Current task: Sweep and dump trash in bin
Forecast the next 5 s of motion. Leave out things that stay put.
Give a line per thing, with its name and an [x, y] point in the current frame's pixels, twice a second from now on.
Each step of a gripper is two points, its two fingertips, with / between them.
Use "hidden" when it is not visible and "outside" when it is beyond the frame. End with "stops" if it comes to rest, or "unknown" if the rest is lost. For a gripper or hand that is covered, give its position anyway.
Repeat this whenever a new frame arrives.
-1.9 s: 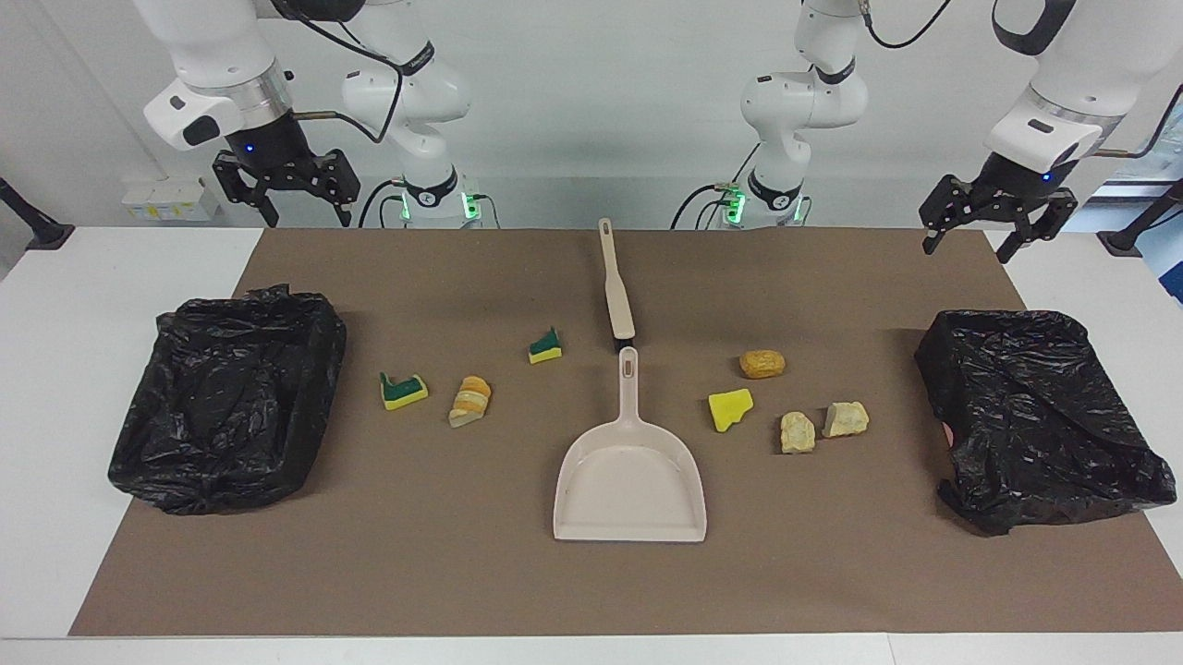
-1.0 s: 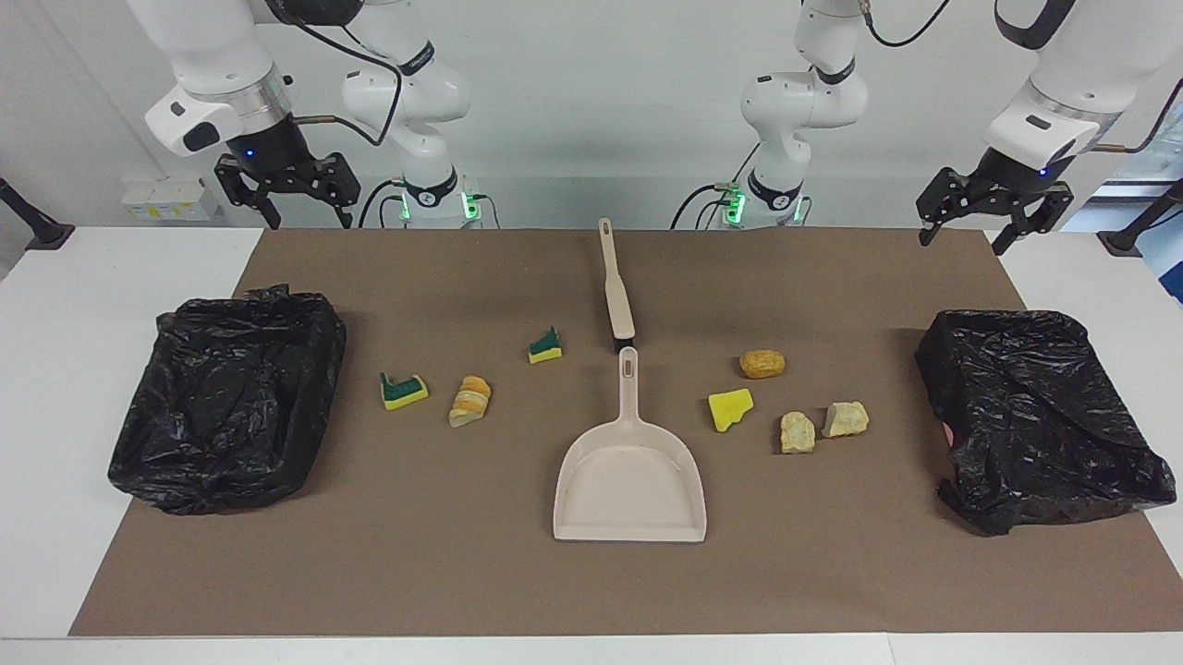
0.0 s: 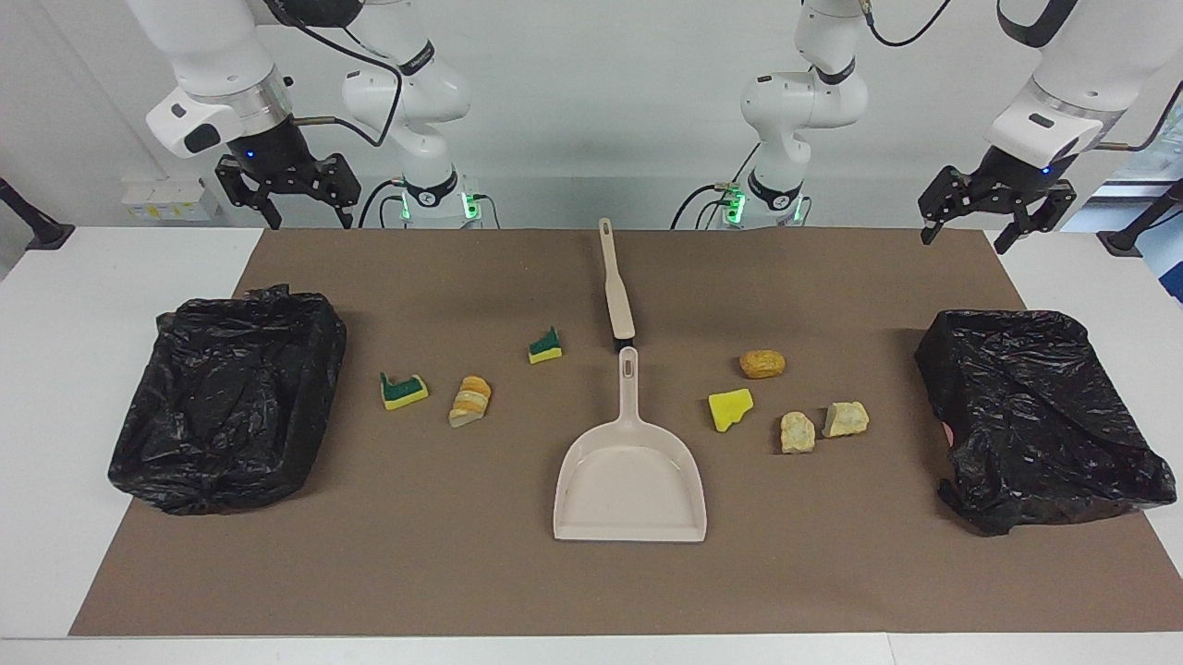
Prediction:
robot's left gripper: [930, 239]/[998, 247] [930, 239]/[998, 247] [921, 238]/[989, 247] [848, 232]/[915, 245] [723, 232]/[781, 244] [640, 244]/[691, 251] [596, 251]/[641, 255] [594, 250]/[637, 254] [591, 248]/[629, 251] [597, 250]/[623, 252] [605, 252]/[617, 252]
robot's right gripper: [279, 225]/[345, 225] [279, 225]/[345, 225] [281, 227]/[347, 226] [282, 227]/[348, 227] [285, 228]/[350, 228] [288, 234]/[354, 233] [335, 260]/[401, 256] [424, 299]/[487, 298] [518, 333]/[575, 333] [556, 358]/[611, 359] [593, 376]/[646, 377]

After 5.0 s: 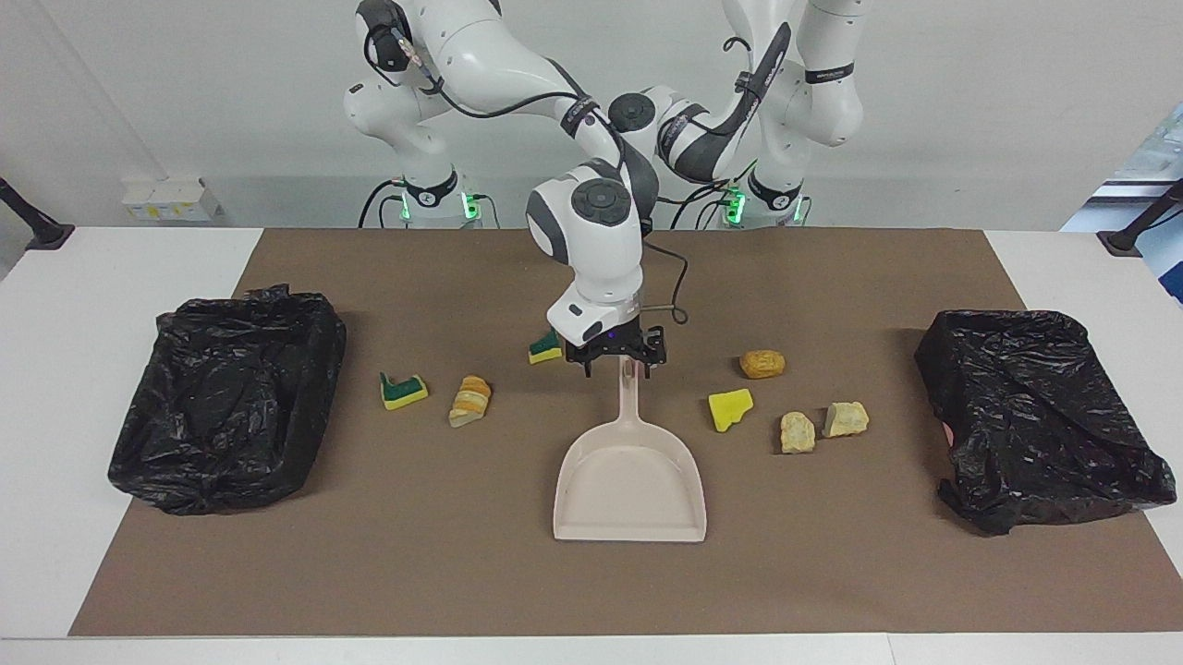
beige dustpan: [630, 473] [630, 473] [630, 473] [629, 468] [630, 457] [610, 430] [586, 410] [579, 382] [580, 372] stops
beige hand brush: [616, 290] [654, 296] [694, 303] [750, 323] [850, 363] [897, 385] [892, 388] [823, 388] [776, 382] [719, 364] [662, 333]
yellow sponge piece: [730, 408] [730, 408] [730, 408] [730, 408] [730, 408] [730, 408] [730, 408] [730, 408] [714, 408] [659, 410] [644, 400]
striped bread piece: [797, 432] [797, 432] [797, 432] [797, 432] [797, 432] [797, 432] [797, 432] [762, 439] [736, 446] [710, 449] [701, 440]
pale bread chunk: [845, 419] [845, 419] [845, 419] [845, 419] [845, 419] [845, 419] [845, 419] [790, 421] [748, 418] [699, 414] hidden
robot's left gripper: [605, 252]/[617, 252] [625, 250]/[637, 250] [678, 252]/[691, 250] [764, 284]/[778, 282] [848, 315]/[863, 313] [871, 332]/[885, 330] [853, 335]/[867, 334] [801, 333]/[815, 334] [746, 319]/[759, 321] [679, 291]/[692, 295] [643, 274]/[656, 277]
robot's right gripper: [594, 377]/[647, 378] [601, 384]/[653, 384] [607, 391]/[642, 391] [614, 392]/[632, 392] [607, 381]/[625, 378] [542, 362]/[557, 352] [509, 349]/[519, 336] [500, 356]/[503, 341] [505, 357]/[508, 343] stops

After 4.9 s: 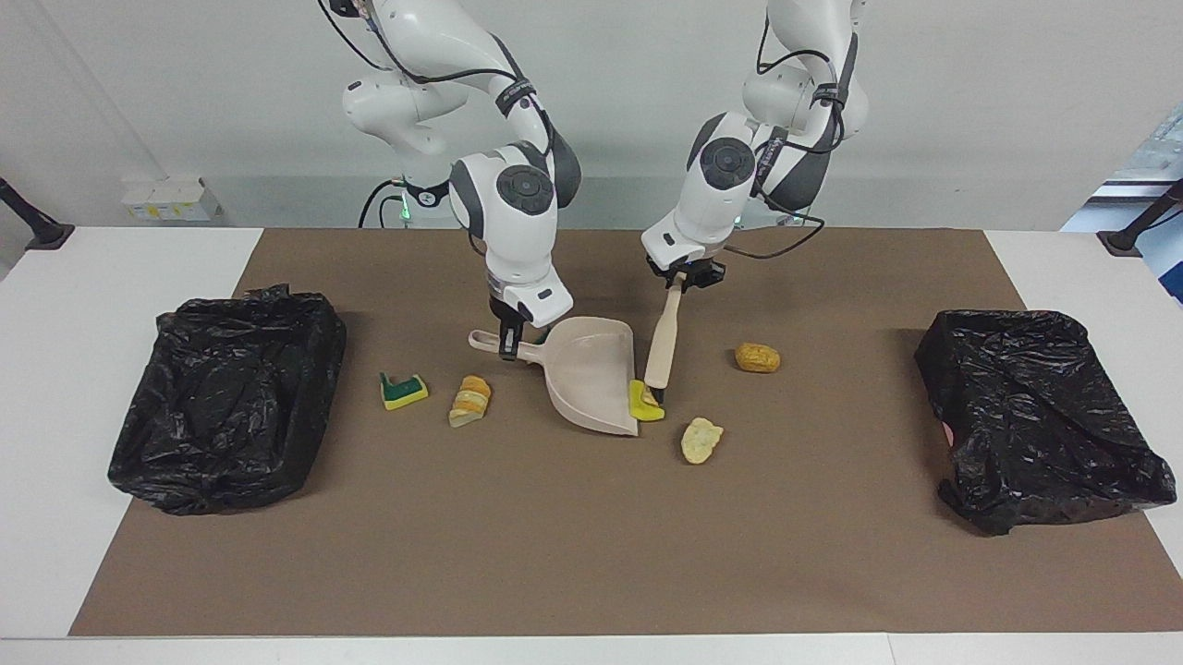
beige dustpan: [584, 369] [582, 360] [585, 351] [590, 343] [591, 340] [608, 341] [613, 341] [608, 341] [600, 348] [602, 351] [610, 352]
beige hand brush: [664, 336] [653, 309] [739, 322] [806, 334] [803, 337] [696, 326] [654, 317] [696, 337] [755, 398] [762, 421] [722, 397]
yellow sponge piece: [645, 401] [640, 391] [640, 380] [641, 370] [645, 368] [617, 360] [613, 359] [607, 361] [592, 365] stops
brown oval bread roll: [756, 358] [756, 358] [756, 358] [756, 358] [756, 358] [661, 342] [619, 334] [616, 336] [611, 342] [612, 345] [620, 346]
pale bread chunk: hidden [621, 374] [623, 362] [626, 352] [630, 350] [598, 336] [594, 333] [590, 334] [585, 334] [587, 336] [596, 335]
robot's left gripper: [645, 275]/[658, 278] [653, 252]/[666, 254] [731, 272]/[744, 271] [772, 283]/[784, 280] [724, 300]/[736, 297] [656, 281]/[668, 281] [631, 258]/[644, 258] [684, 286]/[697, 286] [756, 341]/[771, 344] [771, 365]/[785, 369] [740, 348]/[753, 355]
robot's right gripper: [510, 359]/[512, 344] [507, 351]/[508, 337] [511, 342]/[512, 327] [515, 340]/[515, 325] [526, 336]/[527, 322] [540, 338]/[540, 324] [539, 339]/[539, 325] [531, 335]/[533, 321] [526, 319]/[533, 307] [527, 318]/[535, 306] [536, 316]/[544, 304]

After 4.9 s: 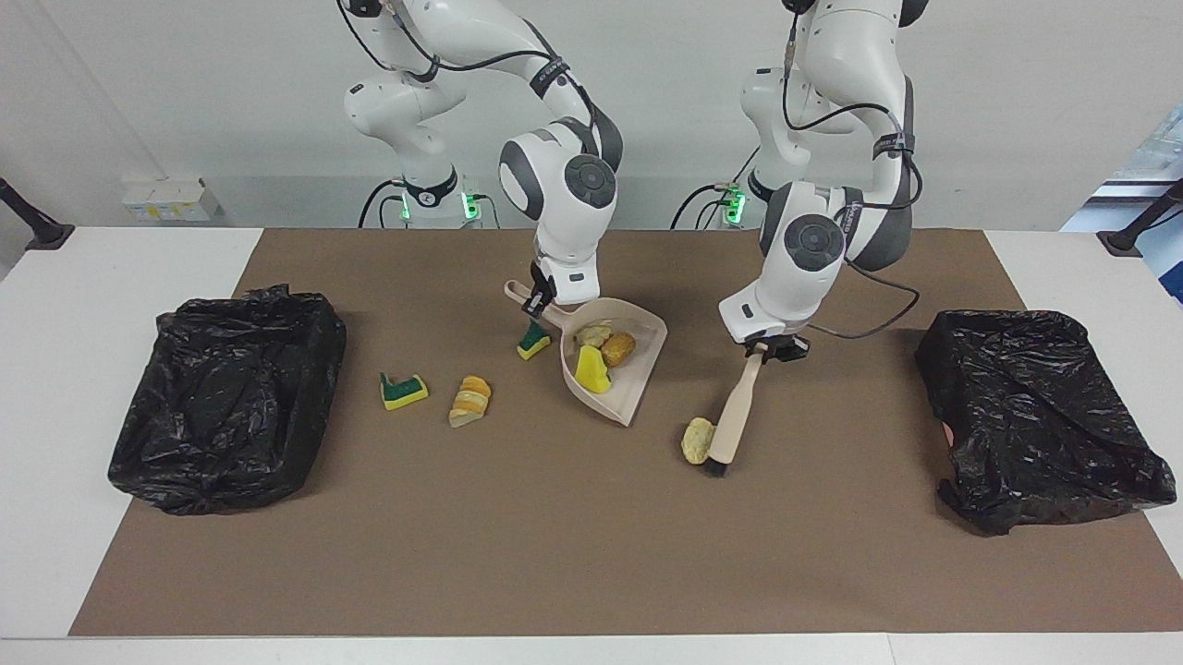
beige dustpan: [608, 353] [613, 348] [619, 351] [612, 351] [612, 355] [610, 357] [608, 358] [603, 354] [598, 349] [545, 338] [415, 314]
beige hand brush: [736, 410] [683, 359] [666, 313] [709, 354] [730, 391] [691, 372] [650, 349] [677, 333] [703, 320] [703, 312] [689, 295]
yellow sponge piece: [591, 369] [600, 366] [599, 360] [592, 362] [588, 366] [584, 366] [576, 361] [574, 354] [572, 349] [517, 341] [388, 325]
brown oval bread roll: [617, 347] [626, 344] [625, 344] [620, 344] [619, 347] [617, 349] [616, 349] [612, 342] [607, 336] [555, 325] [430, 301]
striped bread piece: [697, 440] [644, 412] [647, 416] [647, 417] [643, 419] [626, 408] [604, 390] [599, 381] [594, 374] [544, 364] [422, 344]
pale bread chunk: [593, 336] [602, 333] [604, 331] [598, 332] [595, 338] [594, 338] [593, 338] [589, 333] [583, 328] [528, 317] [398, 296]
robot's left gripper: [750, 355]/[763, 360] [719, 318]/[730, 326] [700, 268]/[710, 276] [734, 297]/[746, 304] [759, 362]/[772, 370] [716, 346]/[726, 354] [690, 310]/[699, 319] [700, 284]/[710, 293] [708, 263]/[722, 266] [704, 255]/[718, 256] [672, 243]/[685, 244]
robot's right gripper: [534, 316]/[542, 304] [542, 316]/[549, 303] [544, 320]/[551, 307] [537, 324]/[544, 310] [535, 319]/[544, 307] [535, 317]/[545, 306] [535, 317]/[545, 305] [535, 316]/[545, 305] [514, 319]/[521, 305] [437, 314]/[442, 297] [295, 296]/[301, 279]

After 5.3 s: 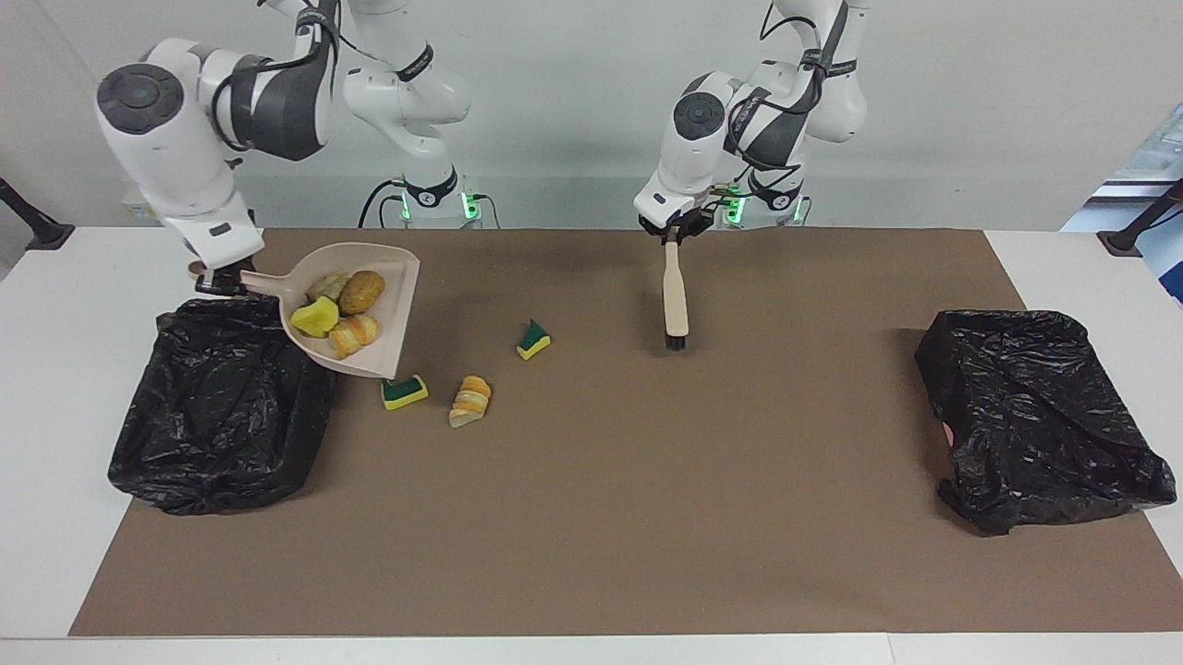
beige dustpan: [348, 305] [217, 326] [171, 346] [151, 341] [138, 331] [124, 332] [139, 330] [199, 335] [271, 368] [377, 408] [485, 443]
yellow sponge piece: [316, 316] [192, 327] [164, 340] [197, 338] [232, 331] [224, 336] [216, 342] hidden hidden [216, 342] [216, 342]
brown oval bread roll: [360, 292] [246, 310] [218, 331] [241, 350] [266, 362] [269, 360] [275, 358] [279, 358] hidden [279, 358] [279, 358]
striped bread piece: [353, 334] [226, 353] [180, 375] [171, 374] [168, 366] [198, 375] [236, 385] [242, 386] hidden [242, 386] [242, 386]
pale bread chunk: [329, 288] [213, 304] [182, 316] [219, 321] [256, 323] [257, 328] [257, 331] [257, 331] hidden [257, 331] [257, 331]
robot's left gripper: [660, 244]/[673, 245] [649, 245]/[660, 245] [642, 241]/[654, 241] [641, 242]/[657, 242] [630, 249]/[673, 250] [649, 268]/[696, 270] [727, 258]/[783, 261] [822, 234]/[885, 240] [892, 226]/[959, 232] stops
robot's right gripper: [188, 295]/[195, 278] [68, 300]/[78, 284] [28, 320]/[40, 303] [8, 294]/[20, 276] outside/[11, 274] outside outside/[8, 257] [88, 279]/[106, 264] [201, 293]/[223, 284] [352, 314]/[373, 309] [481, 348]/[500, 347]

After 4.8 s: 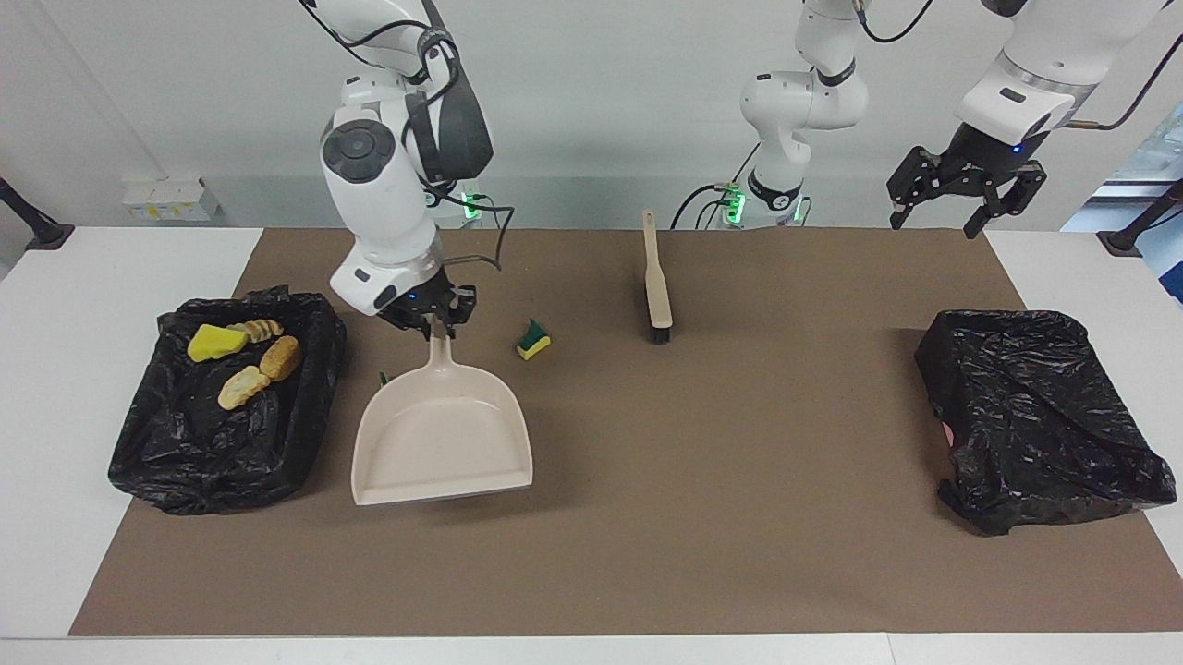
beige dustpan: [442, 429] [543, 461] [607, 478] [619, 480] stops
beige hand brush: [656, 286] [656, 286] [656, 286] [656, 286] [656, 286] [656, 286] [656, 286] [656, 286] [656, 286] hidden [614, 277]
robot's left gripper: [899, 224]/[967, 232] [906, 222]/[976, 227] [905, 220]/[975, 226] [906, 220]/[975, 225] [905, 219]/[974, 224] [889, 230]/[960, 237] [781, 271]/[848, 281] [686, 322]/[746, 331] [628, 366]/[683, 375] [611, 375]/[664, 382] [592, 392]/[643, 396]
robot's right gripper: [426, 336]/[446, 334] [534, 373]/[552, 371] [608, 396]/[625, 396] [605, 384]/[657, 382] [596, 335]/[648, 332] [608, 278]/[656, 277] [622, 252]/[666, 252] [625, 252]/[662, 252] [630, 253]/[656, 253] [636, 254]/[650, 254] [618, 239]/[630, 240]

